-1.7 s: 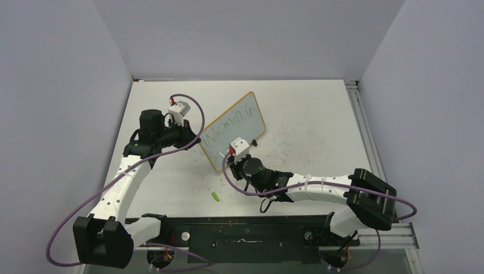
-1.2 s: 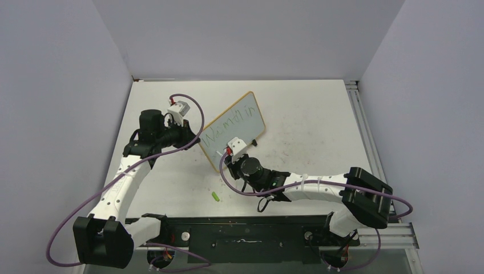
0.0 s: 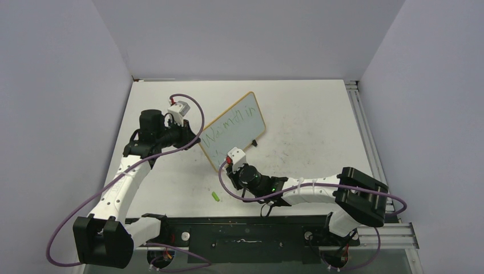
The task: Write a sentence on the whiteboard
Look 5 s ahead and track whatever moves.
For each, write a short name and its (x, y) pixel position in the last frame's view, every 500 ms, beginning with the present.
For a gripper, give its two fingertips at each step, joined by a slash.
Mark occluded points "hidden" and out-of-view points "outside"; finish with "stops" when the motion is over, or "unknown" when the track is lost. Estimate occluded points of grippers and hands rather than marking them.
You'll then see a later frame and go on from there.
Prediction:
white marker with green tip: (228, 169) (229, 165) (232, 158) (230, 158) (229, 158) (229, 160) (229, 164) (230, 165) (233, 162) (234, 156) (232, 157)
robot's right gripper: (228, 173)/(231, 171) (229, 170)/(231, 168) (230, 161)/(233, 159) (228, 161)/(231, 159) (226, 161)/(229, 158) (226, 161)/(229, 159) (227, 166)/(230, 164) (229, 169)/(231, 167) (232, 162)/(235, 160) stops

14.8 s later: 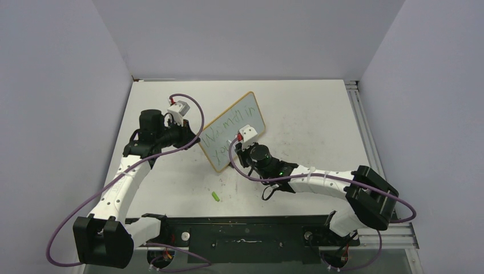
white marker with green tip: (237, 148) (239, 147) (241, 151) (240, 149) (238, 146) (241, 144) (241, 143) (245, 140) (256, 135) (265, 135) (258, 137)
robot's right gripper: (236, 149)/(239, 147) (237, 148)/(240, 146) (241, 155)/(244, 153) (240, 154)/(243, 152) (239, 149)/(242, 147) (241, 146)/(244, 144) (241, 145)/(244, 144) (242, 141)/(245, 139) (254, 136)/(257, 135) (265, 135)/(268, 134) (256, 137)/(259, 136)

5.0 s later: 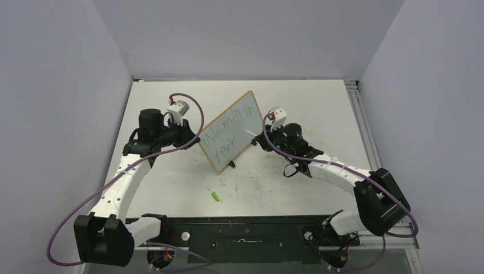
robot's right gripper: (256, 137)/(258, 136) (250, 139)/(253, 137) (248, 141)/(250, 139) (249, 142)/(252, 140) (251, 142)/(254, 140) (250, 145)/(252, 144) (255, 141)/(257, 139) stops

